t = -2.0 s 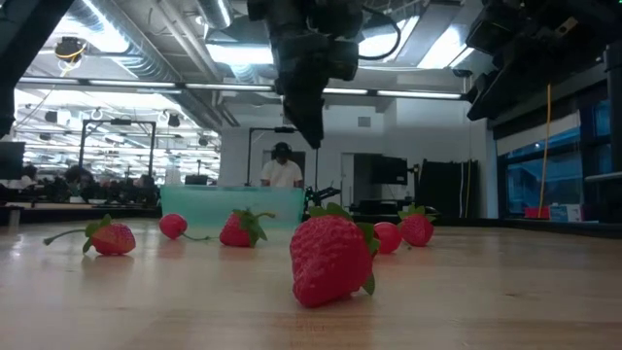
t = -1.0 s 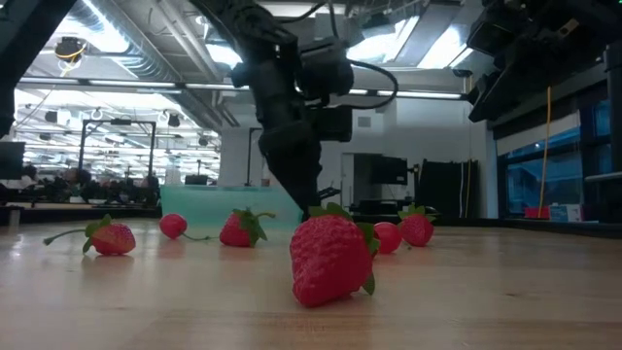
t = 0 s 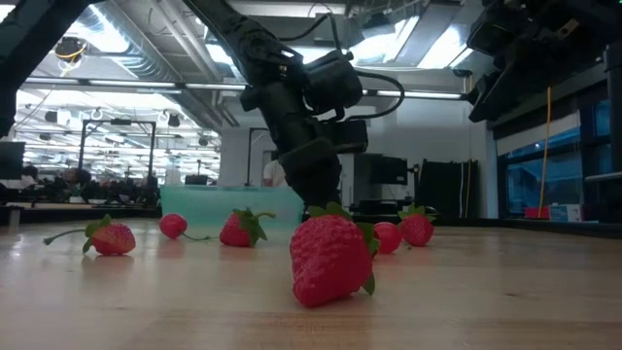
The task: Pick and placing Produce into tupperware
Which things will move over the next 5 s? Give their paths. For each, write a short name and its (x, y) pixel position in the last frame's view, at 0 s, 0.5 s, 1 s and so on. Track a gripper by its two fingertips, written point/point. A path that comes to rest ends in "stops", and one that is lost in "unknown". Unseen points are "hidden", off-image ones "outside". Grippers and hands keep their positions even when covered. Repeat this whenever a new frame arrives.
small red fruit: hidden hidden hidden (311, 68) (280, 79) (254, 105) hidden hidden hidden hidden hidden
robot's left gripper: (343, 236)/(344, 236) (343, 236)/(344, 236) (342, 151)/(343, 149) (312, 65)/(314, 62) (283, 88)/(284, 84) (252, 128)/(254, 124) (258, 154)/(263, 151) (267, 191)/(273, 189) (258, 210)/(265, 210) (257, 212)/(269, 211) (262, 178)/(275, 175)

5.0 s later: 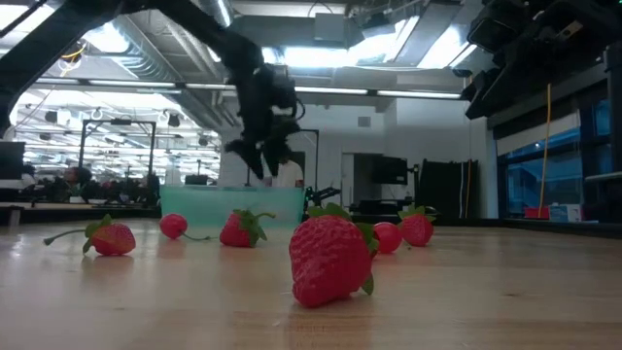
robot's left gripper: (262, 178)/(275, 175) (241, 140)/(251, 135) (224, 98)/(222, 86) (160, 111)/(155, 98) (152, 177)/(145, 170) (174, 215)/(159, 214) (176, 239)/(160, 241) (193, 235)/(179, 237) (194, 238)/(181, 239) (206, 220)/(194, 220) (194, 224)/(180, 225)

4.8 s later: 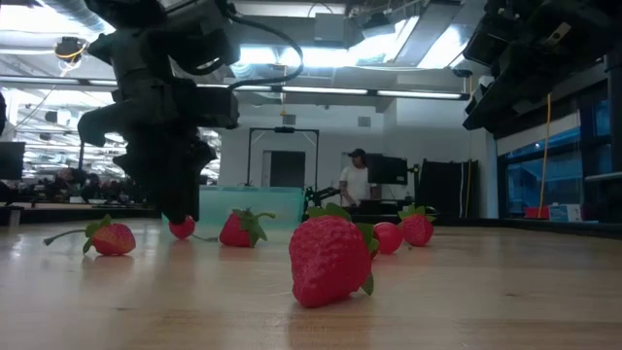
red cherry: (182, 227) (182, 227) (212, 196) (242, 165) hidden hidden hidden hidden hidden hidden hidden
robot's left gripper: (194, 223)/(180, 224) (191, 236)/(177, 238) (190, 237)/(180, 238) (233, 196)/(228, 198) (255, 133)/(254, 134) (217, 155)/(223, 155) (210, 198)/(217, 199) (206, 207)/(213, 208) (202, 209)/(209, 210) (199, 210)/(207, 211) (194, 209)/(207, 212)

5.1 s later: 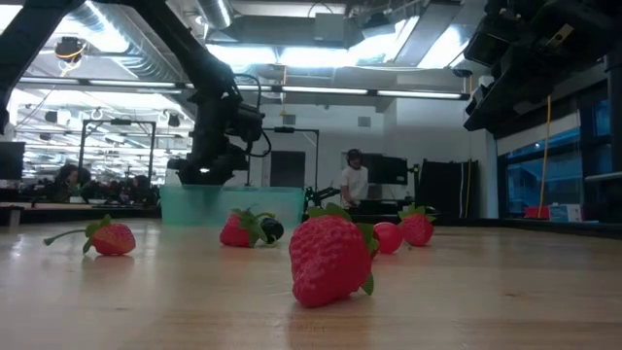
robot's left gripper: (195, 208)/(208, 209) (213, 153)/(224, 151) (213, 90)/(219, 83) (198, 30)/(196, 17) (186, 8)/outside (158, 74)/(154, 65) (150, 146)/(140, 133) (124, 152)/(109, 131) (85, 168)/(61, 152) (70, 237)/(45, 233) (92, 246)/(74, 245)

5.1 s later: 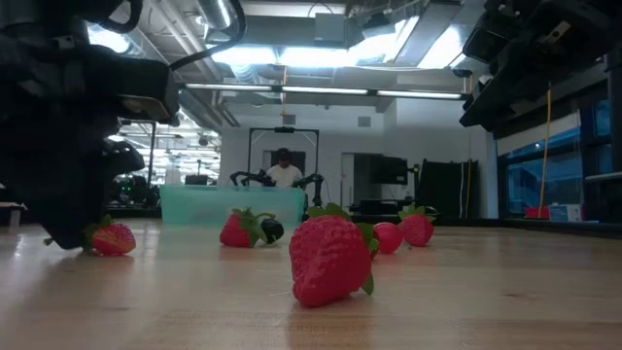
small long-stemmed strawberry: (109, 238) (118, 236) (188, 149) (245, 96) (249, 127) hidden hidden hidden hidden hidden hidden
robot's left gripper: (92, 250)/(75, 249) (90, 250)/(88, 250) (186, 152)/(185, 152) (243, 78)/(243, 78) (236, 129)/(236, 129) (237, 184)/(237, 184) (236, 208)/(236, 208) (234, 216)/(235, 216) (236, 185)/(245, 185) (227, 136)/(234, 135) (223, 97)/(224, 94)

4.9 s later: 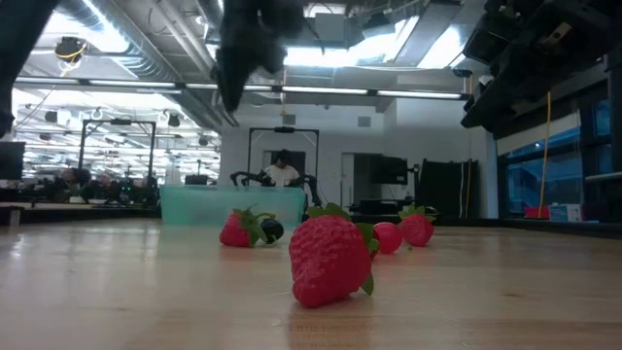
robot's left gripper: (229, 111)/(232, 109) (179, 72)/(179, 69) (194, 86)/(193, 83) (225, 86)/(225, 85) stops
robot's right gripper: (477, 109)/(464, 125) (476, 107)/(462, 123) (472, 103)/(459, 119) (438, 78)/(426, 96) (438, 72)/(426, 99) (428, 138)/(421, 156) (423, 186)/(415, 200) (413, 207)/(407, 223) (405, 208)/(399, 225) (408, 216)/(406, 227) (403, 212)/(401, 220)

